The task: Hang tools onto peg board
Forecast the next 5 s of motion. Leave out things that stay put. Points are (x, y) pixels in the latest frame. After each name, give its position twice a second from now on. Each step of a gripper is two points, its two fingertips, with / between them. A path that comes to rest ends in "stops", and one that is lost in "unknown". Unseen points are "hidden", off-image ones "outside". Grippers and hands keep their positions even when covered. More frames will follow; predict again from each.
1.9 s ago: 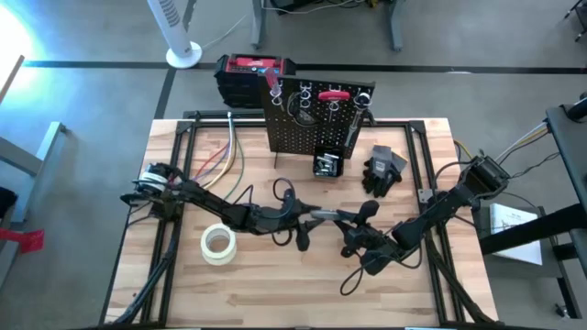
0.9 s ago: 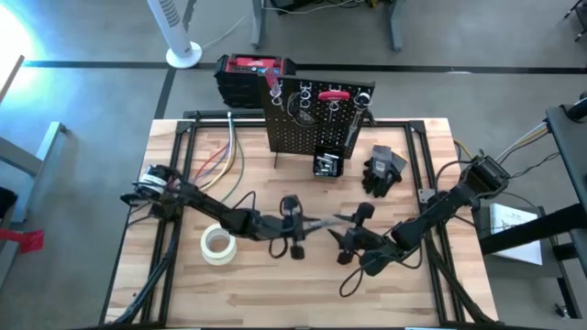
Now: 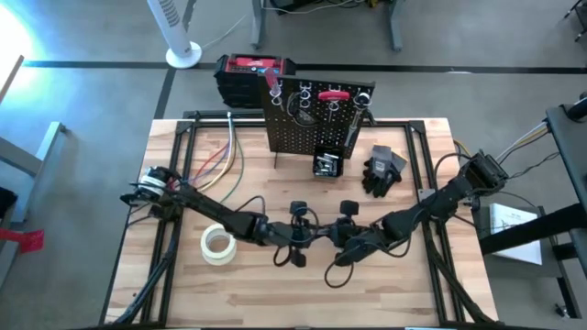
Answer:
robot's left gripper: (324, 229)/(324, 233) (323, 225)/(323, 236) (318, 224)/(319, 235) (322, 233)/(321, 244) (329, 234)/(329, 245) (327, 237)/(327, 241) (322, 231)/(322, 235) stops
robot's right gripper: (324, 230)/(324, 226) (325, 224)/(326, 221) (320, 235)/(321, 231) (315, 235)/(315, 231) (315, 236)/(315, 231) (315, 238)/(316, 234) (321, 242)/(323, 226) stops

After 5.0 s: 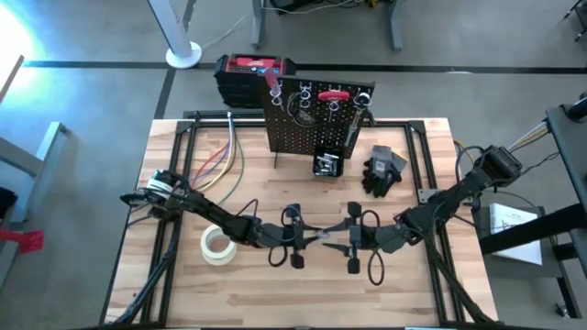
gray utility knife: (322, 235) (322, 237) (323, 227) (327, 205) (320, 182) (323, 170) (328, 170) (324, 176) (319, 179) stops
robot's left gripper: (322, 230)/(323, 234) (324, 231)/(324, 235) (316, 215)/(319, 227) (307, 215)/(310, 225) (291, 211)/(295, 219) stops
robot's right gripper: (322, 243)/(323, 232) (323, 239)/(323, 236) (323, 230)/(323, 227) (326, 212)/(327, 209) (318, 188)/(319, 185) (323, 171)/(324, 169) (330, 176)/(331, 174) (322, 182)/(323, 179) (320, 186)/(321, 181) (315, 188)/(318, 175) (318, 191)/(321, 181)

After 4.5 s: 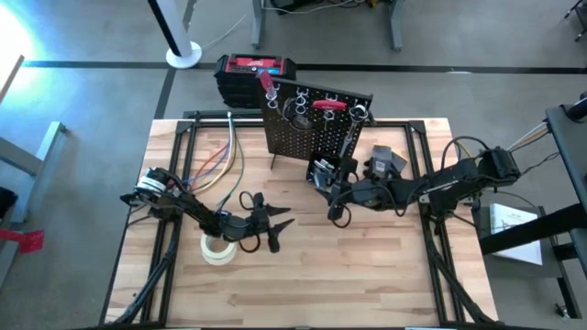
gray utility knife: (318, 179) (318, 178) (317, 178) (316, 178) (316, 178) (316, 178) (316, 178) (315, 176) (312, 172) (304, 165) (307, 167)
black pegboard with tools: (312, 124) (312, 124) (312, 124) (312, 124) (312, 124) (312, 124) (312, 124) (311, 122) (307, 119) (305, 113) (310, 114)
robot's left gripper: (291, 210)/(294, 218) (291, 210)/(295, 219) (291, 210)/(294, 219) (291, 210)/(294, 219) (289, 210)/(292, 219) (277, 204)/(280, 212) (273, 201)/(276, 209) (273, 200)/(276, 209) (272, 198)/(276, 207) stops
robot's right gripper: (315, 188)/(318, 175) (318, 191)/(321, 181) (333, 195)/(333, 194) (321, 187)/(321, 187) (328, 187)/(328, 187) (353, 176)/(354, 174) (356, 160)/(365, 148) (352, 151)/(358, 140) (341, 143)/(343, 139) (336, 138)/(338, 135) (341, 143)/(342, 139)

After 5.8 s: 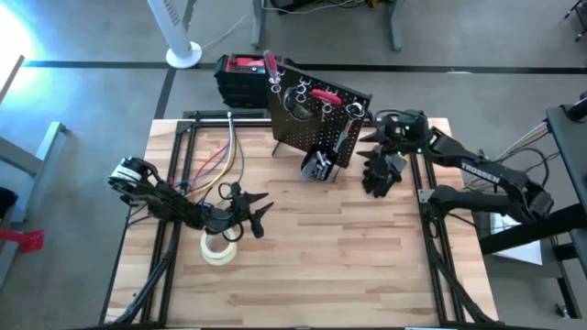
robot's left gripper: (269, 194)/(274, 202) (269, 193)/(274, 200) (268, 191)/(273, 198) (267, 183)/(272, 190) (268, 183)/(274, 190) (268, 184)/(273, 191) (267, 184)/(273, 191) (268, 185)/(273, 192) (270, 185)/(275, 191) (275, 187)/(280, 194) (276, 190)/(280, 197)
robot's right gripper: (356, 153)/(358, 142) (366, 131)/(372, 126) (353, 140)/(357, 137) (348, 129)/(354, 125) (343, 136)/(349, 133) (343, 136)/(347, 133) (352, 137)/(353, 137) (370, 146)/(371, 146) (369, 165)/(369, 165) (350, 180)/(350, 179) (331, 174)/(331, 173)

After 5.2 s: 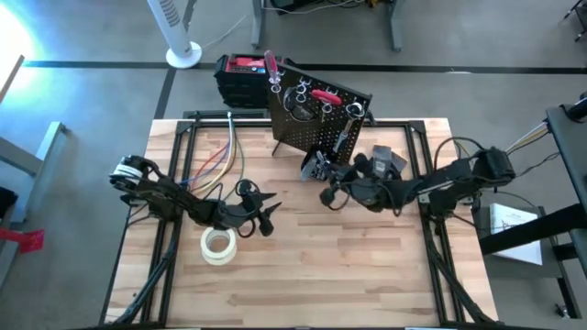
gray utility knife: (309, 169) (309, 169) (309, 169) (309, 169) (309, 169) (310, 168) (313, 165) (318, 158) stops
black pegboard with tools: (315, 116) (315, 116) (315, 116) (315, 116) (315, 116) (315, 116) (315, 111) (314, 105) (312, 103) stops
robot's right gripper: (323, 166)/(324, 164) (318, 165)/(324, 158) (327, 178)/(334, 169) (353, 165)/(358, 161) (348, 173)/(348, 173) (346, 170)/(346, 170) (347, 161)/(347, 161) (347, 147)/(347, 147) (346, 140)/(346, 140) (345, 145)/(345, 145) (352, 159)/(352, 159)

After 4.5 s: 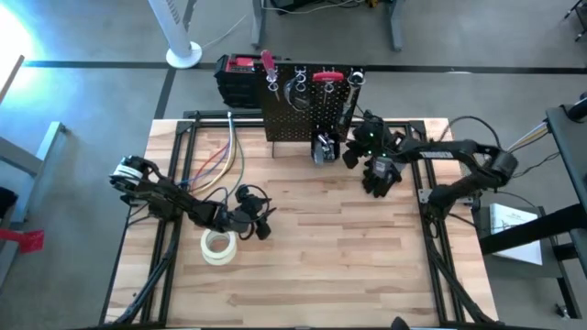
robot's left gripper: (271, 200)/(276, 207) (278, 199)/(283, 206) (290, 193)/(293, 203) (249, 181)/(251, 190) (244, 184)/(244, 187) (245, 189)/(245, 189) (243, 192)/(243, 192) (245, 196)/(245, 196) (245, 195)/(245, 195) (240, 193)/(240, 193) (235, 192)/(235, 192)
robot's right gripper: (345, 145)/(345, 145) (352, 159)/(352, 159) (352, 190)/(352, 190) (371, 189)/(371, 189) (386, 191)/(386, 191) (375, 188)/(375, 188) (365, 192)/(365, 192) stops

